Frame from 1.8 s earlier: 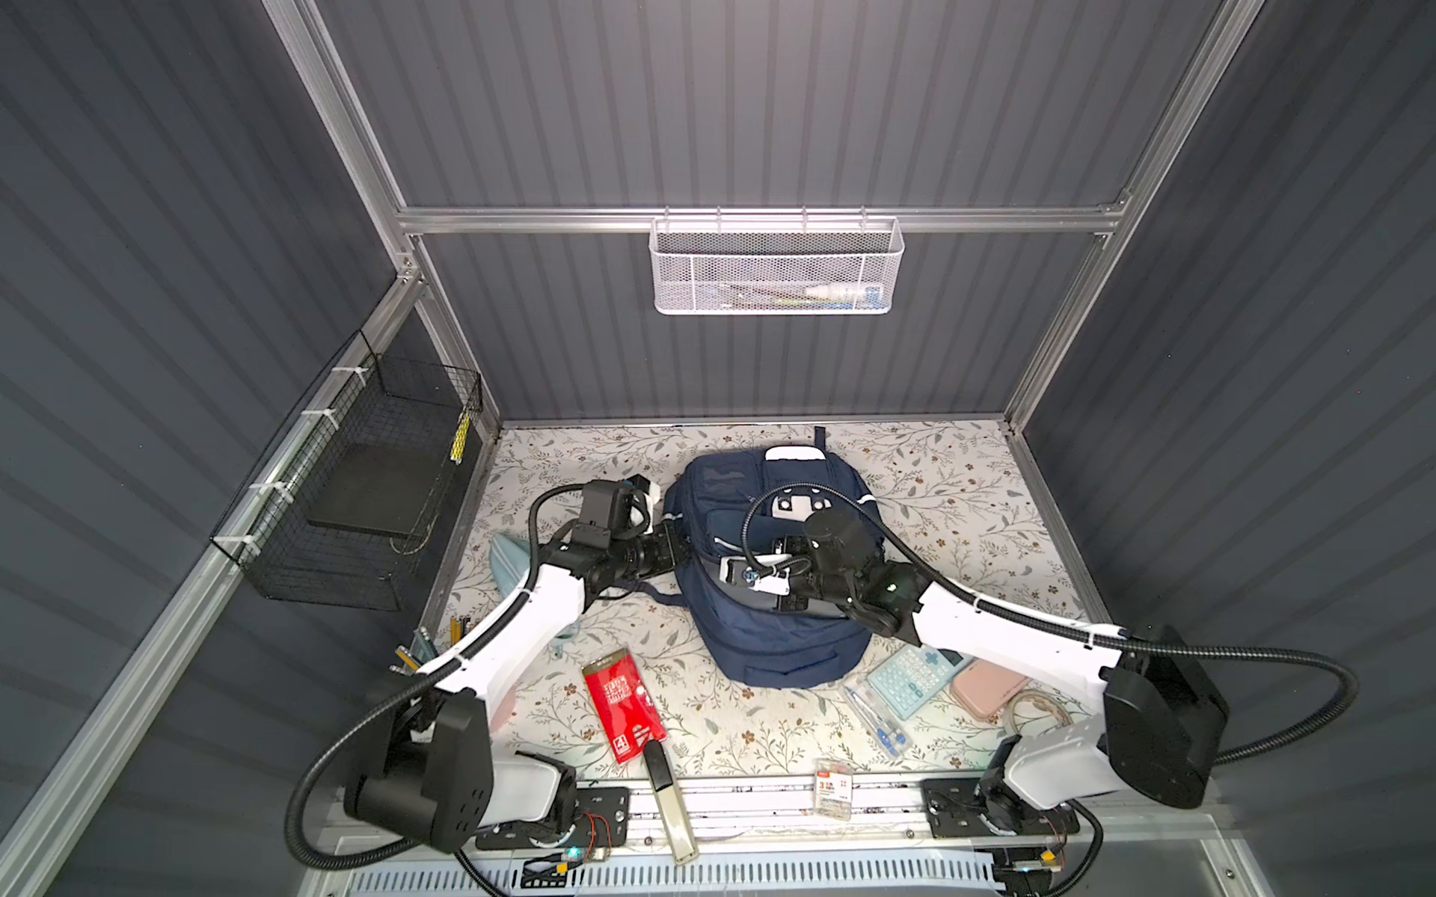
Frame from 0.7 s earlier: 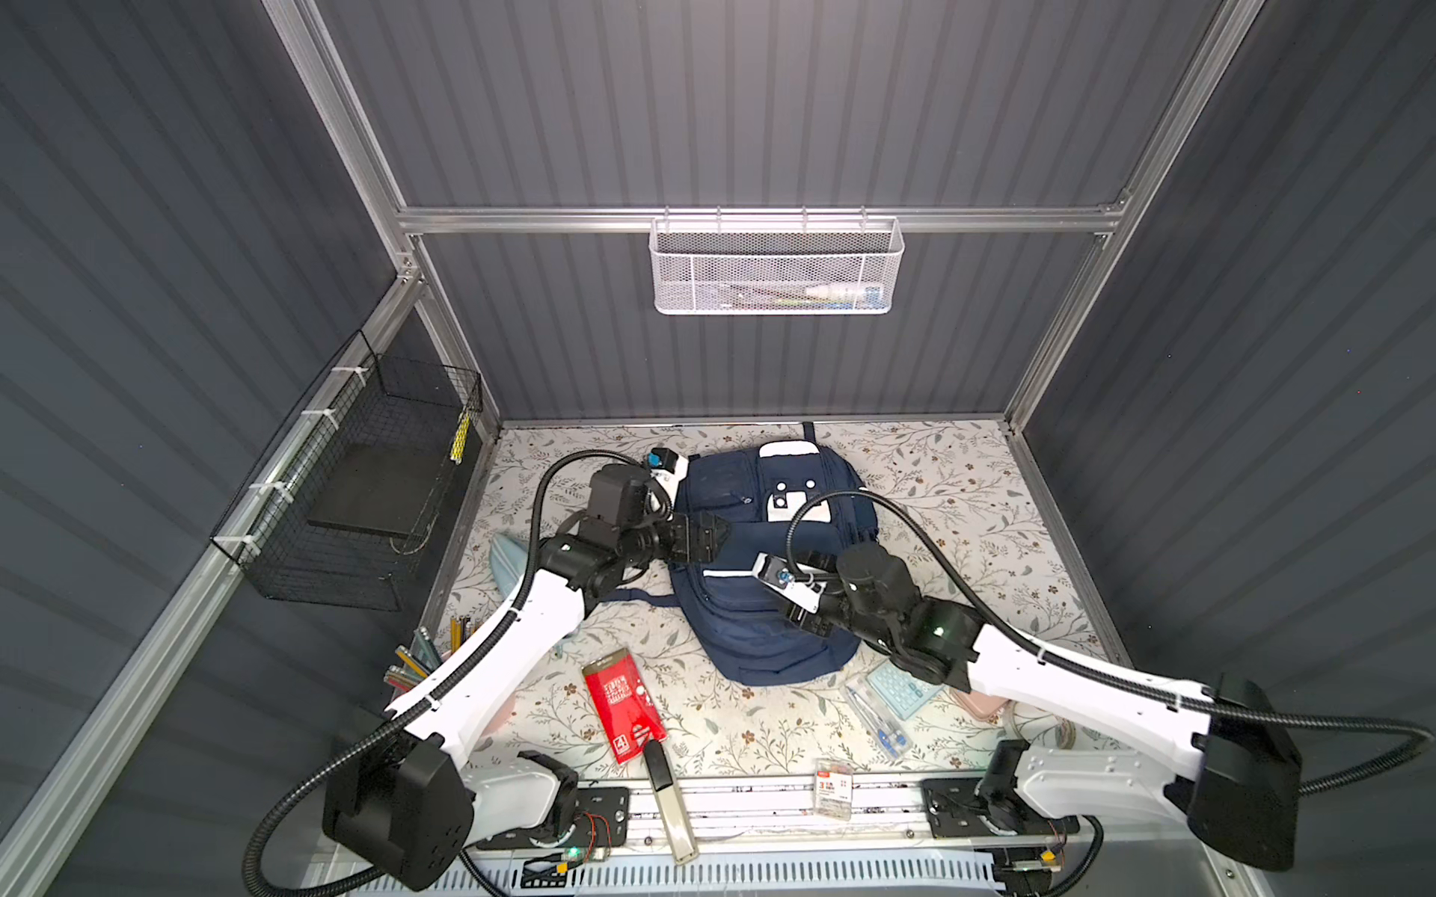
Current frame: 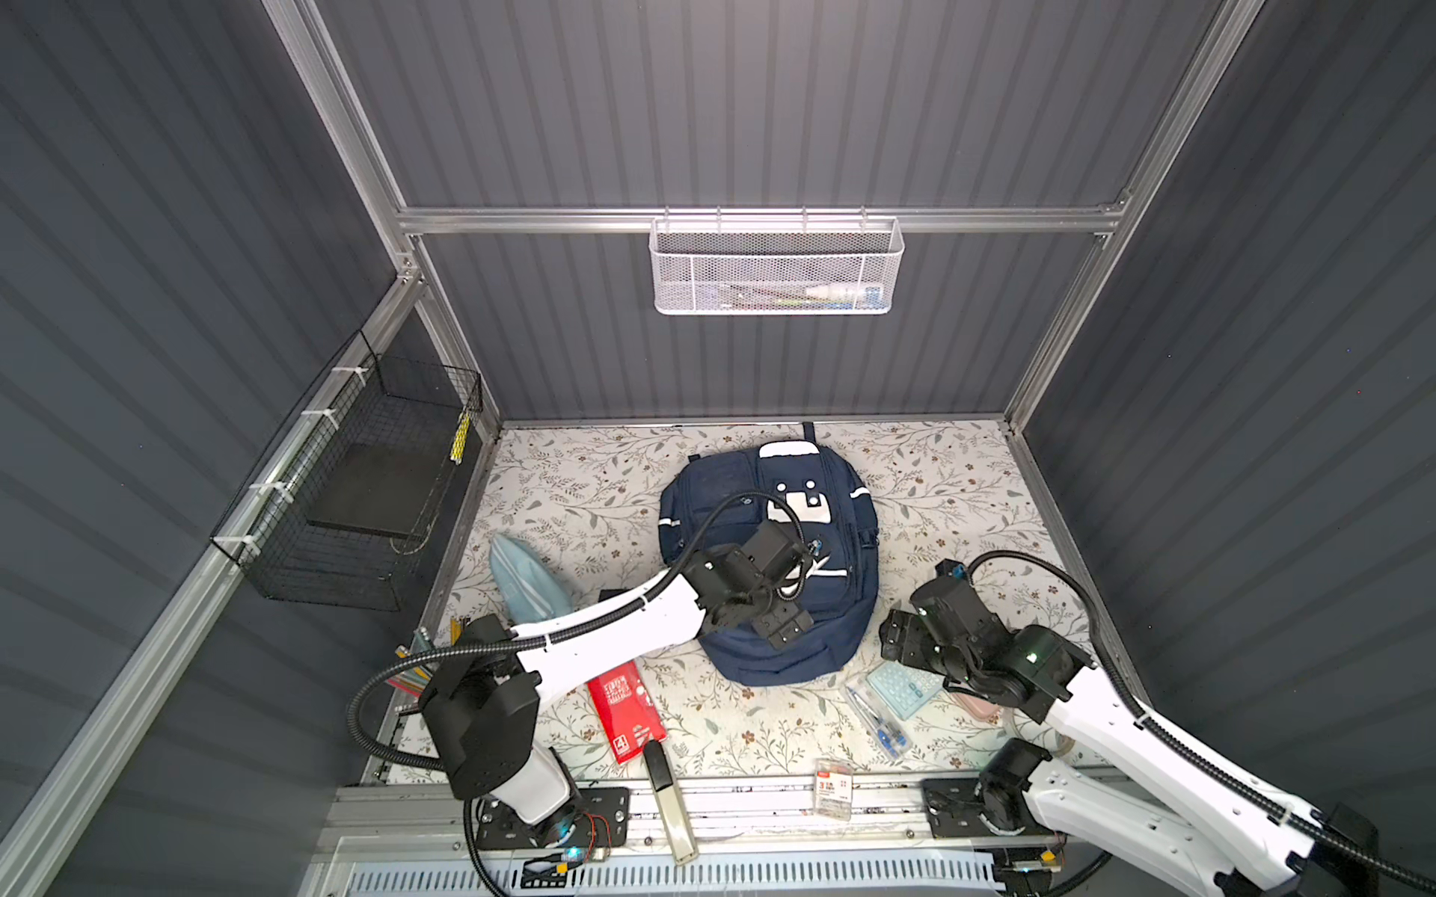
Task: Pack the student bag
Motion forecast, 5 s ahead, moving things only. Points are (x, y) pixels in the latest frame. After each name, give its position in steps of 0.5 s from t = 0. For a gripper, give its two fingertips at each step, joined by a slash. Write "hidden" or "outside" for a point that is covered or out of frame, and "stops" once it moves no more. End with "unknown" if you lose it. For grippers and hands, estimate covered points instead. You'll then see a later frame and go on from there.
light blue calculator: (913, 677) (913, 682) (904, 677) (893, 648) (892, 648) (890, 648) (889, 648) (883, 640) (878, 632) (884, 630) (814, 584)
robot's left gripper: (761, 568)/(796, 616) (780, 588)/(782, 591) (752, 567)/(752, 567) (741, 561)/(774, 592) (752, 570)/(783, 615) (769, 562)/(800, 608) (795, 567)/(796, 568) (772, 532)/(774, 533) (768, 531)/(769, 532) (759, 514)/(760, 514) (761, 501)/(763, 502)
robot's right gripper: (881, 629)/(931, 641) (887, 674)/(941, 698) (883, 657)/(936, 684) (874, 627)/(930, 644) (881, 629)/(936, 647) (879, 630)/(933, 649) (887, 623)/(938, 650) (875, 600)/(924, 625) (854, 598)/(905, 609) (863, 596)/(909, 607) (822, 564)/(865, 576)

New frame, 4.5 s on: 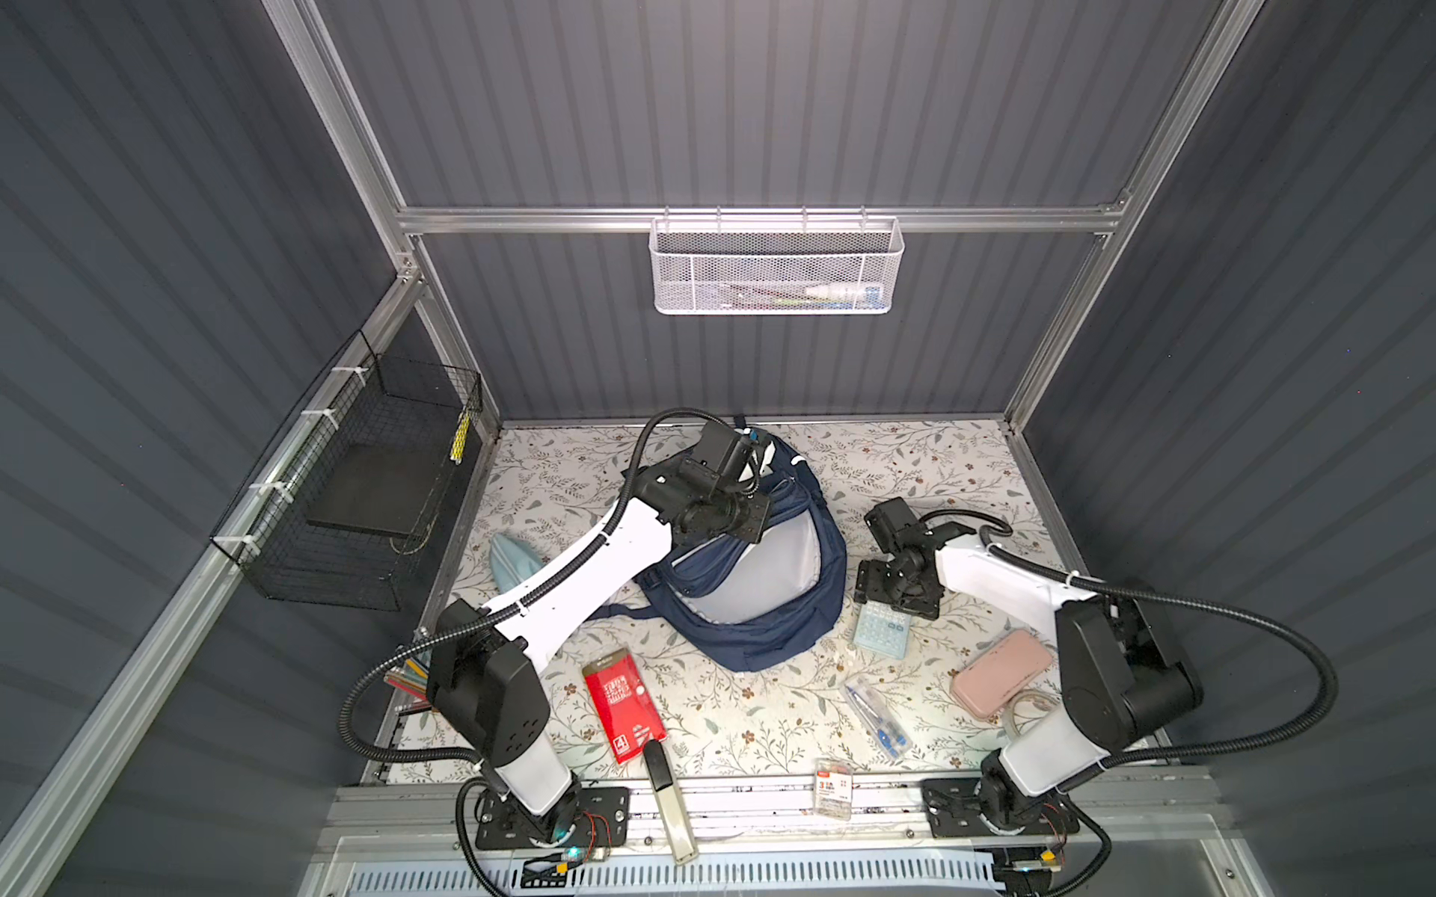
light blue calculator: (884, 630) (814, 584) (765, 543) hidden hidden hidden hidden hidden hidden hidden hidden
clear plastic pen case: (875, 718) (875, 718) (875, 718) (875, 718) (875, 718) (876, 718) (867, 692) (815, 562) (788, 567) (776, 583) hidden
robot's left gripper: (759, 514)/(760, 514) (761, 501)/(763, 502) (760, 477)/(762, 477) (761, 481)/(763, 481) (770, 512)/(771, 512) (775, 524)/(777, 524) (774, 522)/(775, 522) (774, 511)/(775, 511) (773, 509)/(774, 509) (773, 512)/(774, 512) (698, 510)/(748, 507)
robot's right gripper: (863, 596)/(909, 607) (822, 564)/(865, 576) (738, 501)/(773, 520) (739, 502)/(778, 526) (831, 590)/(876, 603) (854, 719)/(899, 717) (862, 712)/(885, 710) (803, 553)/(823, 557) (768, 545)/(799, 552) (791, 549)/(825, 558) (776, 562)/(822, 560)

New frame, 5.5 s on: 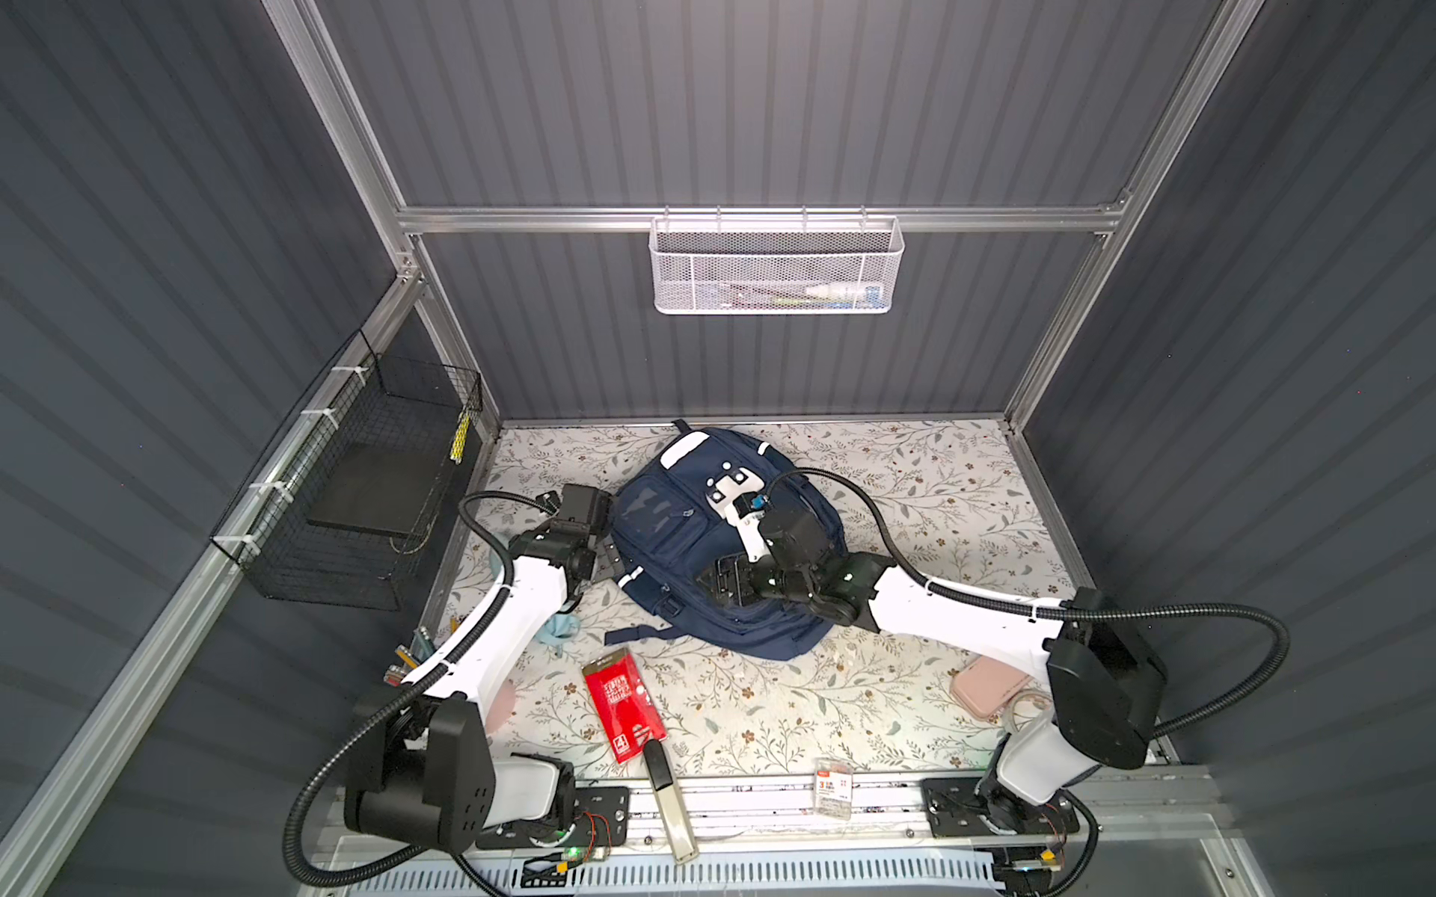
light blue pencil pouch: (532, 590) (534, 592) (620, 540) (696, 519) (760, 543) (794, 557) (819, 562) (880, 570) (910, 585) (850, 579) (769, 563)
robot's left gripper: (547, 582)/(599, 561) (567, 595)/(567, 595) (616, 517)/(616, 517) (722, 539)/(722, 539) (781, 581)/(781, 581) (789, 583)/(789, 583) (781, 574)/(815, 591) (777, 553)/(817, 582) (781, 575)/(790, 584) (769, 522)/(772, 524) (756, 500)/(759, 502)
robot's right gripper: (692, 580)/(730, 568) (698, 592)/(735, 581) (700, 595)/(737, 580) (735, 521)/(770, 526) (767, 549)/(799, 560) (775, 558)/(794, 567) (806, 566)/(806, 566) (911, 567)/(911, 567) (923, 588)/(923, 588) (863, 577)/(863, 577) (758, 522)/(758, 522)

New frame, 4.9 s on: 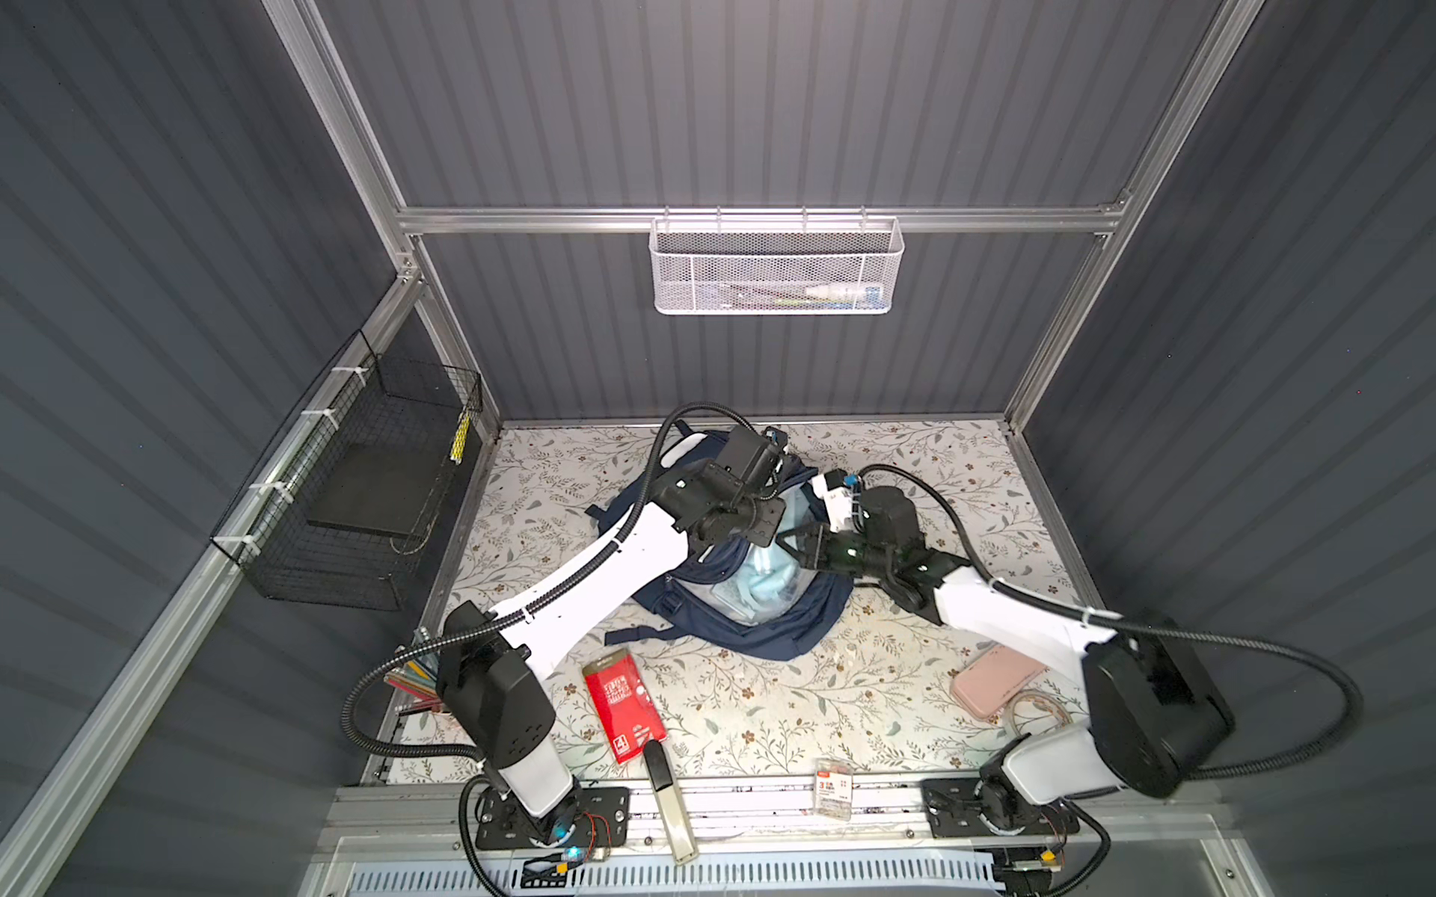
robot's left gripper: (759, 507)/(761, 509) (751, 482)/(754, 483) (760, 501)/(762, 502) (767, 556)/(794, 561) (700, 507)/(752, 505) (628, 583)/(656, 561) (656, 557)/(659, 553) (673, 553)/(675, 551) stops
robot's right gripper: (778, 540)/(778, 540) (709, 509)/(709, 509) (742, 518)/(763, 524) (834, 578)/(862, 587) (789, 608)/(836, 604) (670, 626)/(708, 612) (678, 598)/(700, 594) (673, 590)/(701, 582) (709, 590)/(716, 588) (721, 589)/(721, 589) (761, 605)/(762, 605)

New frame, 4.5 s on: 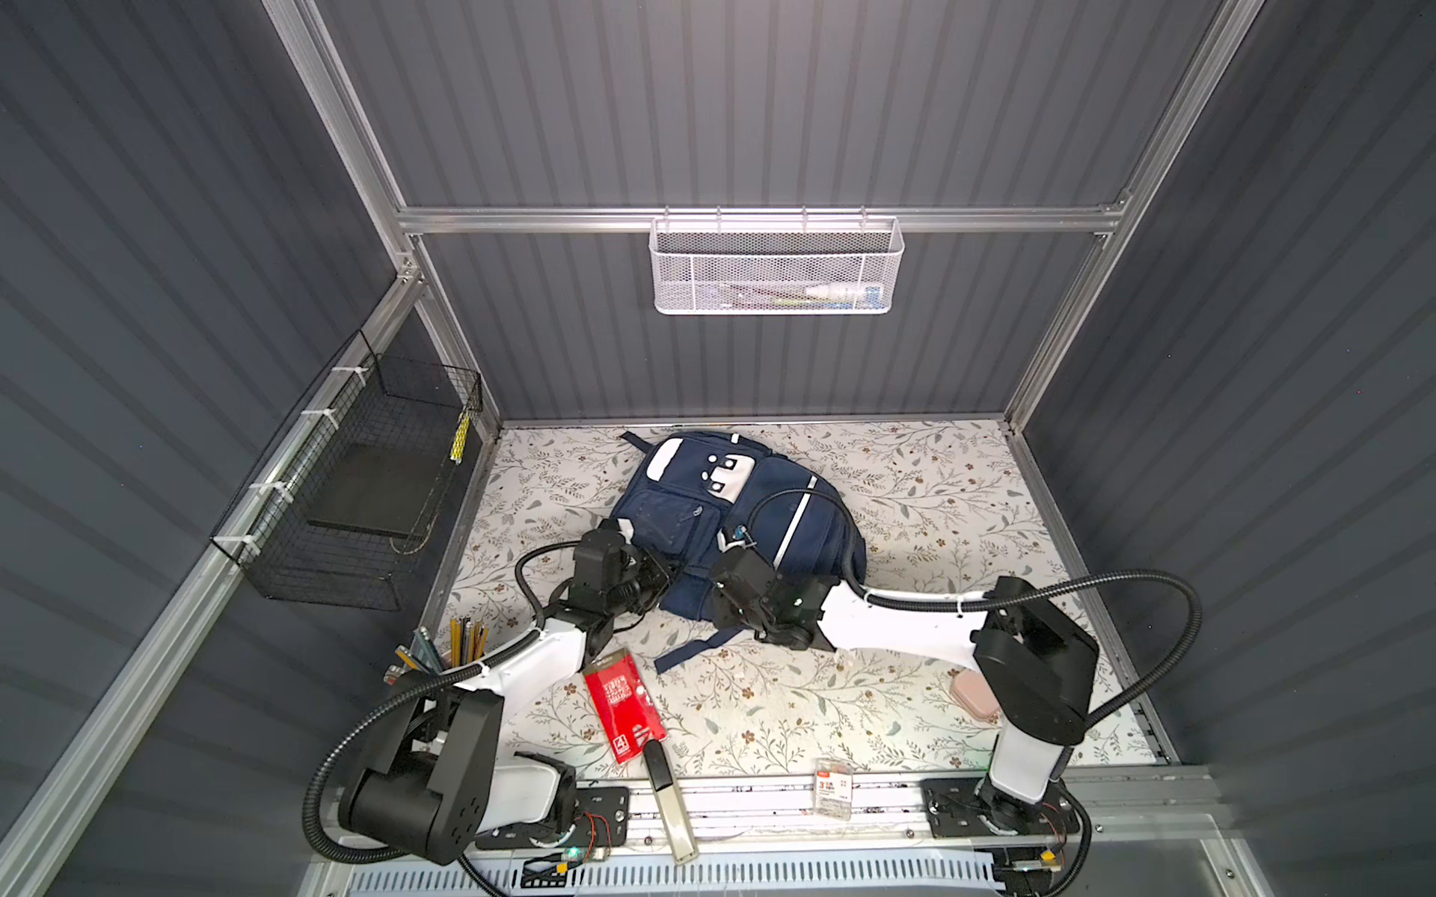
robot's left gripper: (680, 561)/(681, 559) (677, 559)/(678, 558) (675, 552)/(676, 551) (656, 529)/(672, 511) (719, 570)/(741, 552) (729, 571)/(735, 565) (732, 563)/(734, 561) (724, 575)/(747, 554) (743, 576)/(749, 572) stops
robot's right gripper: (721, 589)/(721, 589) (761, 605)/(762, 605) (827, 594)/(827, 594) (787, 612)/(803, 607) (787, 591)/(805, 589) (789, 593)/(790, 592) (804, 582)/(805, 581) (806, 579)/(808, 578) (774, 598)/(785, 594) (772, 587)/(789, 582) (776, 600)/(800, 597)

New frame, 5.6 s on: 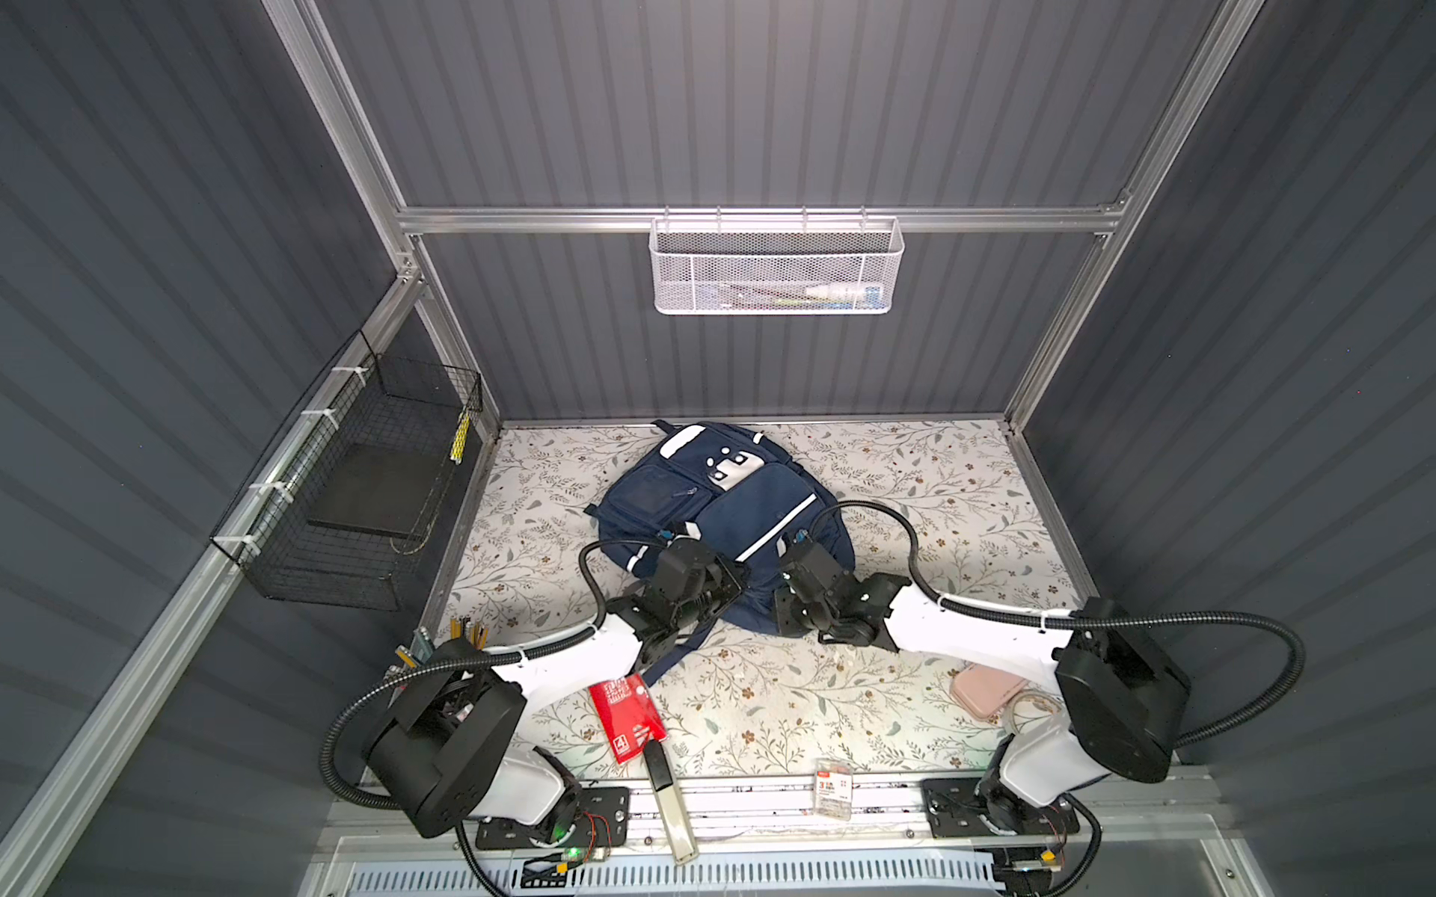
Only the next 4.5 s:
navy blue backpack: (722, 527) (722, 527) (721, 529) (733, 533) (750, 539) (766, 544) (767, 529) (766, 532) (761, 545) (765, 545)
robot's left gripper: (744, 572)/(749, 568) (743, 573)/(754, 563) (749, 584)/(766, 568) (745, 581)/(748, 578) (715, 583)/(718, 581) (683, 559)/(704, 542) (705, 591)/(729, 572) (723, 572)/(724, 572) (715, 578)/(716, 577) (710, 571)/(711, 570)
robot's right gripper: (776, 603)/(783, 602) (792, 596)/(794, 596) (780, 609)/(782, 608) (804, 601)/(805, 600) (833, 568)/(834, 567) (800, 632)/(801, 631) (752, 611)/(753, 610) (779, 609)/(780, 608) (846, 561)/(847, 561) (855, 578)/(857, 578)

